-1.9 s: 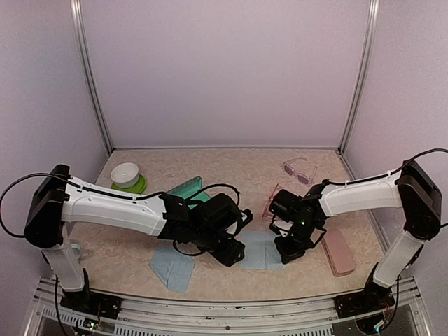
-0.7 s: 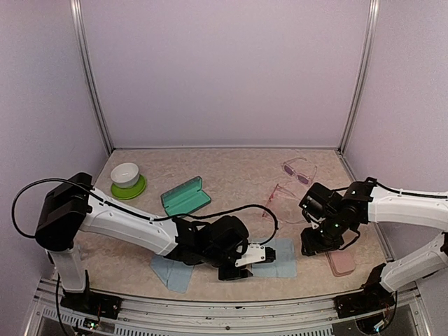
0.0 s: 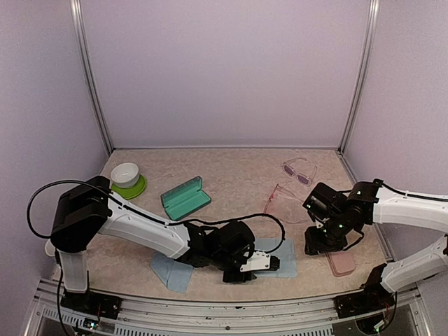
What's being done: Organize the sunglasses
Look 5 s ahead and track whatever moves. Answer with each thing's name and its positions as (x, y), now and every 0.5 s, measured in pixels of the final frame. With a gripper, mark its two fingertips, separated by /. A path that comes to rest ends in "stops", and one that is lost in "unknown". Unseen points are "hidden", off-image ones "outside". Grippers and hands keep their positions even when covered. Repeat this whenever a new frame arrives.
robot's left gripper: (255, 266)/(254, 278) (256, 266)/(255, 273) (257, 273)/(257, 275) (256, 272)/(256, 272) (256, 274)/(256, 274) (256, 277)/(256, 277) (256, 278)/(256, 278) (255, 279)/(255, 279) (256, 280)/(256, 280) (256, 282)/(256, 282) (261, 281)/(261, 281)
robot's right gripper: (306, 251)/(321, 249) (306, 251)/(321, 249) (306, 251)/(321, 250) (307, 252)/(322, 250) (298, 246)/(312, 248) (300, 266)/(312, 272) (292, 272)/(302, 277) (288, 273)/(296, 277) (289, 275)/(291, 276) (292, 275)/(292, 275) (296, 274)/(296, 274)

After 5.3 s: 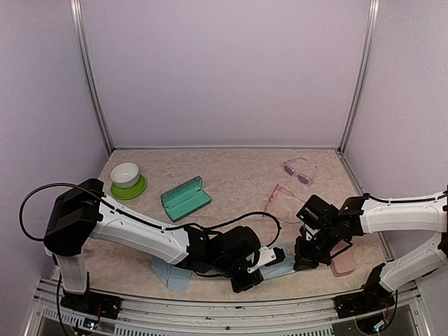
robot's left gripper: (261, 279)/(261, 280) (257, 271)/(257, 271) (259, 263)/(259, 263) (257, 257)/(257, 258) (255, 258)/(255, 258) (253, 258)/(253, 258) (253, 256)/(253, 256) (253, 254)/(253, 254) (250, 253)/(251, 253) (245, 245)/(250, 248) (249, 222)/(256, 228)
robot's right gripper: (295, 268)/(295, 268) (293, 262)/(293, 262) (293, 258)/(293, 258) (291, 254)/(291, 254) (289, 251)/(289, 251) (288, 250)/(289, 251) (287, 247)/(292, 248) (283, 237)/(295, 239) (283, 236)/(296, 238) (282, 231)/(298, 234) (286, 224)/(303, 225)

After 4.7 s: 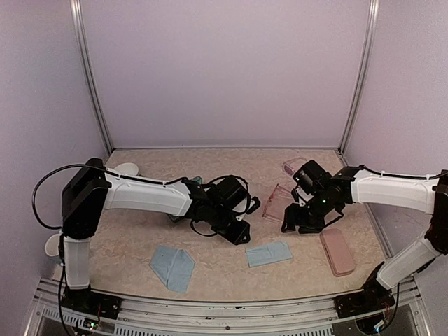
robot's left gripper: (243, 238)/(249, 241) (252, 193)/(272, 213) (238, 193)/(260, 221) (260, 239)/(262, 265) (255, 263)/(255, 275) (251, 262)/(251, 270) (251, 265)/(251, 267) (254, 271)/(254, 271) (254, 274)/(254, 275) stops
robot's right gripper: (283, 229)/(299, 231) (287, 221)/(305, 221) (292, 221)/(310, 222) (300, 227)/(317, 230) (303, 228)/(320, 232) (303, 228)/(320, 232) (303, 229)/(320, 233) (300, 238)/(316, 244) (291, 249)/(302, 255) (287, 253)/(296, 258) (286, 255)/(290, 257)

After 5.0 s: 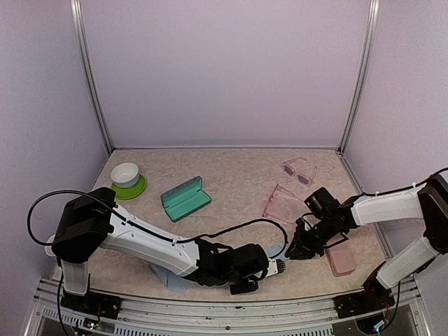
light blue cleaning cloth: (269, 255) (270, 255) (272, 255) (274, 256) (275, 256) hidden (258, 239) (243, 229) (226, 222) (213, 217) (204, 214)
robot's left gripper: (254, 275)/(254, 275) (254, 275)/(254, 275) (258, 278)/(258, 278) (264, 276)/(264, 276) (265, 276)/(265, 276) (261, 270)/(261, 270) (247, 251)/(247, 252) (228, 240)/(228, 241) (210, 232)/(210, 232) (197, 225)/(197, 225) (188, 218)/(188, 218)
robot's right gripper: (286, 255)/(290, 257) (289, 256)/(289, 256) (290, 253)/(290, 253) (292, 246)/(292, 246) (291, 241)/(291, 241) (287, 236)/(287, 236) (274, 220)/(274, 220) (256, 212)/(256, 212) (236, 203)/(236, 203) (226, 201)/(226, 201) (217, 198)/(217, 198)

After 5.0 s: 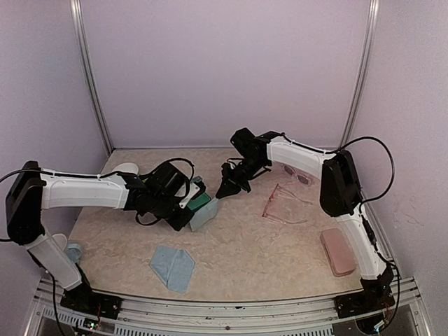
light blue cleaning cloth: (204, 214) (197, 212) (193, 211) (193, 210) (192, 207) (191, 206) (190, 206) stops
robot's left gripper: (189, 219)/(189, 219) (180, 215)/(180, 215) (175, 214)/(175, 214) (174, 209)/(174, 209) (173, 209)/(173, 209) (171, 207)/(171, 208) (170, 208)/(170, 208) (169, 207)/(169, 207) (168, 207)/(168, 207) stops
robot's right gripper: (218, 198)/(218, 198) (210, 198)/(210, 198) (204, 194)/(204, 194) (204, 194)/(204, 194) (203, 188)/(203, 188) (202, 187)/(202, 187) (202, 191)/(202, 191) (201, 191)/(201, 191) (201, 192)/(201, 192) (201, 193)/(202, 194) (200, 193)/(203, 196)

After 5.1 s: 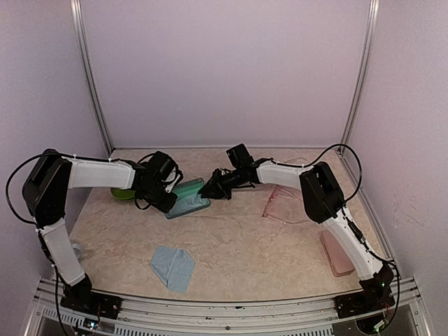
pink sunglasses with red lenses: (282, 204) (282, 204) (282, 204) (282, 204) (282, 204) (282, 204) (282, 204) (282, 204) (282, 204) (278, 199) (255, 182)
robot's left gripper: (166, 204)/(171, 207) (164, 199)/(171, 202) (159, 191)/(166, 194) (151, 164)/(164, 168) (132, 131)/(159, 130) (122, 149)/(143, 144) (131, 158)/(148, 152) (134, 158)/(150, 153) (136, 155)/(151, 150) (137, 154)/(151, 149) (147, 150)/(161, 144)
robot's right gripper: (201, 193)/(203, 196) (204, 193)/(207, 198) (208, 190)/(213, 195) (223, 180)/(232, 185) (251, 183)/(263, 187) (263, 186)/(273, 191) (265, 190)/(275, 194) (273, 191)/(280, 194) (273, 190)/(276, 191) (271, 189)/(272, 189) (241, 167)/(241, 167)

